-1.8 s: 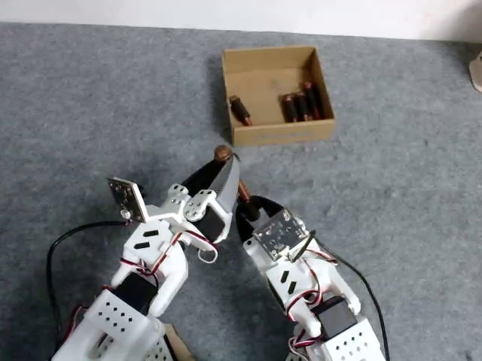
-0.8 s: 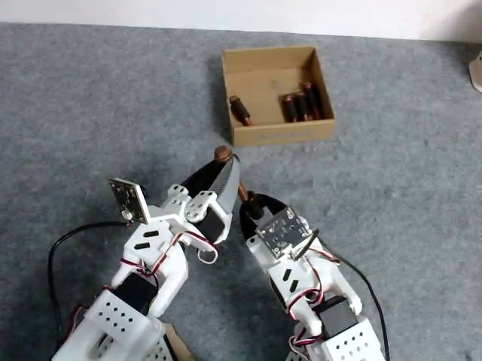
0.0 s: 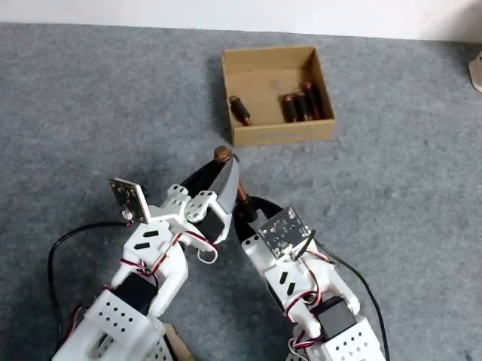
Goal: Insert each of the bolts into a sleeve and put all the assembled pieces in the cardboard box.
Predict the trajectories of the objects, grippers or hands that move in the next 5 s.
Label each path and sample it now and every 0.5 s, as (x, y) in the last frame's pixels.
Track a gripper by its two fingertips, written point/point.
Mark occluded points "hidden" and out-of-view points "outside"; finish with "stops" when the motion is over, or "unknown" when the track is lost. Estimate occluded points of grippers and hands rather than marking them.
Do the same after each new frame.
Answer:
copper-colored bolt: (233, 176) (241, 189) (247, 197) (252, 198) (255, 202) (268, 203) (277, 205) (281, 206) (278, 186) (276, 166) (274, 147)
black sleeve: (247, 210) (250, 207) (252, 205) (252, 201) (254, 203) (268, 204) (277, 206) (281, 207) (278, 187) (276, 166) (274, 146)
left gripper: (220, 159)/(234, 156) (230, 173)/(246, 171) (238, 180)/(254, 180) (243, 182)/(278, 194) (242, 181)/(292, 205) (229, 171)/(281, 191) (223, 170)/(276, 185) (221, 172)/(274, 184) (209, 165)/(246, 174) (196, 158)/(218, 163) (185, 152)/(192, 153)
right gripper: (235, 206)/(250, 197) (241, 204)/(257, 194) (245, 203)/(261, 193) (245, 198)/(260, 187) (247, 197)/(264, 186) (259, 202)/(277, 192) (267, 206)/(285, 196) (271, 207)/(289, 198) (269, 188)/(287, 180) (267, 169)/(286, 161) (265, 150)/(284, 142)

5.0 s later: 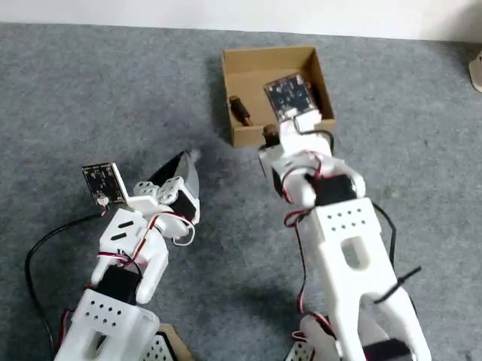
copper-colored bolt: (274, 148) (276, 126) (272, 106) (271, 100) (272, 101) (274, 102) hidden hidden hidden hidden (277, 106)
black sleeve: (274, 147) (276, 124) (272, 104) (270, 97) (272, 98) (273, 99) hidden hidden hidden hidden (276, 104)
right gripper: (265, 152)/(284, 144) (268, 130)/(286, 123) (265, 111)/(282, 104) (263, 103)/(280, 97) (264, 104)/(281, 98) (266, 104)/(283, 98) (267, 105)/(286, 98) (268, 105)/(292, 98) (273, 100)/(301, 93) (287, 112)/(313, 107) (305, 119)/(330, 116)

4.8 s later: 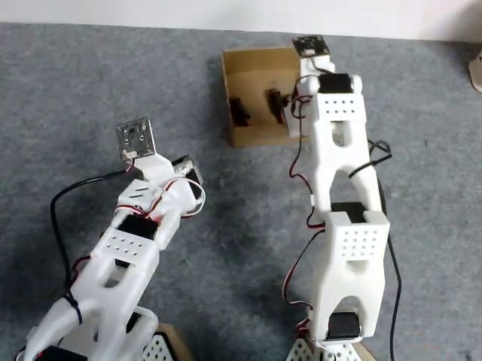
left gripper: (186, 157)/(191, 159) (182, 158)/(188, 159) (179, 158)/(184, 159) (164, 167)/(170, 169) (147, 179)/(153, 181) (134, 191)/(139, 194) (133, 207)/(139, 209) (132, 224)/(138, 225) (130, 240)/(137, 241) (127, 254)/(134, 255) (123, 254)/(130, 254)
right gripper: (295, 119)/(320, 115) (321, 119)/(346, 117) (346, 119)/(371, 118) (343, 143)/(365, 143) (333, 173)/(351, 172) (324, 199)/(339, 198) (319, 208)/(333, 207) (315, 218)/(328, 216) (312, 236)/(324, 233) (311, 254)/(322, 252) (311, 254)/(322, 252)

